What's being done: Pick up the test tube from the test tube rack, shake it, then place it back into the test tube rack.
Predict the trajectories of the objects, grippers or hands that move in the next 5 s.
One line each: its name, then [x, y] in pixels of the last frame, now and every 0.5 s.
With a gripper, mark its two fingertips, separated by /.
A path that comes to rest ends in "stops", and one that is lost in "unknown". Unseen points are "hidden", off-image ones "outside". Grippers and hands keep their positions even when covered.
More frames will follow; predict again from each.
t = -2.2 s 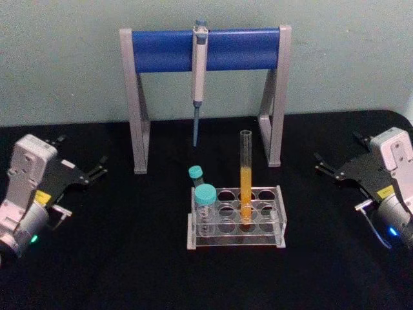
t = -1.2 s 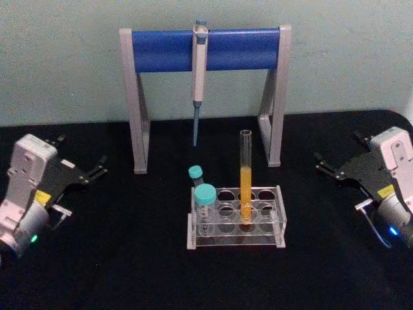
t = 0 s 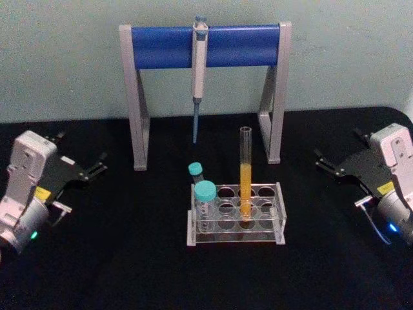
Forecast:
robot's right gripper: [321, 158]/[358, 137] [321, 158]/[358, 137] [308, 166]/[344, 147] [278, 183]/[308, 162] [251, 186]/[278, 165] [235, 183]/[262, 162] [225, 180]/[252, 159] [225, 180]/[252, 158] [230, 175]/[246, 162] [236, 172]/[242, 166] [236, 172]/[242, 166]

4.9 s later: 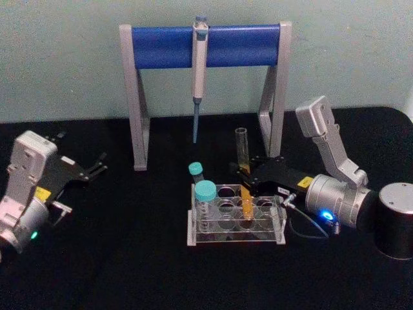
glass test tube with orange liquid: [245, 174] [247, 170] [252, 160] [254, 143] [252, 127] [256, 127] [278, 146] [244, 153] [255, 144] [269, 134] [265, 134]
robot's right gripper: [236, 172]/[242, 166] [238, 169]/[244, 163] [244, 160]/[251, 154] [246, 136]/[253, 130] [242, 124]/[250, 118] [248, 122]/[255, 116] [270, 141]/[278, 134] [232, 151]/[239, 144] [240, 120]/[248, 114] [254, 120]/[262, 114] [269, 143]/[277, 137]

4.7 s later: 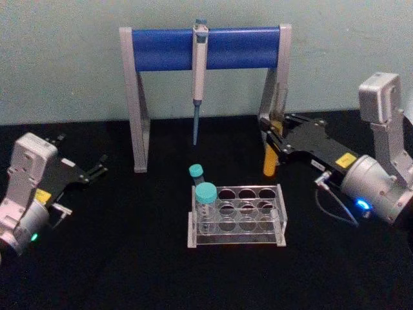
glass test tube with orange liquid: [276, 130] [255, 138] [242, 139] [255, 120] [265, 131] [272, 141] [267, 136] [261, 130] [257, 126] stops
robot's right gripper: [266, 125]/[275, 120] [251, 159]/[259, 152] [230, 134]/[238, 128] [247, 118]/[255, 112] [256, 120]/[265, 114] [257, 150]/[265, 143] [230, 138]/[237, 132] [245, 118]/[253, 113] [248, 120]/[256, 114] stops

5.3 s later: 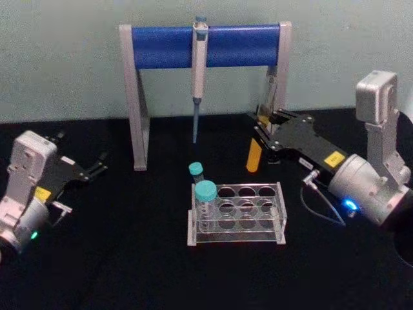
glass test tube with orange liquid: [262, 123] [266, 146] [260, 153] [255, 153] [254, 156] [252, 165] [251, 172] [250, 178] [250, 180] [249, 178] [249, 175]
robot's right gripper: [253, 123]/[261, 117] [258, 149]/[265, 142] [250, 151]/[257, 145] [245, 151]/[252, 145] [245, 155]/[252, 149] [243, 163]/[250, 157] [242, 169]/[249, 163] [242, 175]/[248, 169] [242, 177]/[248, 171] [242, 176]/[249, 171] [235, 181]/[253, 165]

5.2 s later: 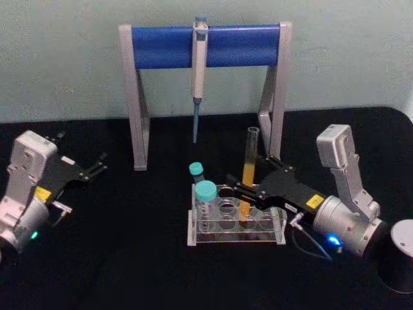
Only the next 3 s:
robot's right gripper: [232, 183]/[256, 163] [233, 185]/[262, 161] [279, 179]/[312, 156] [303, 185]/[341, 170] [296, 205]/[331, 191] stops

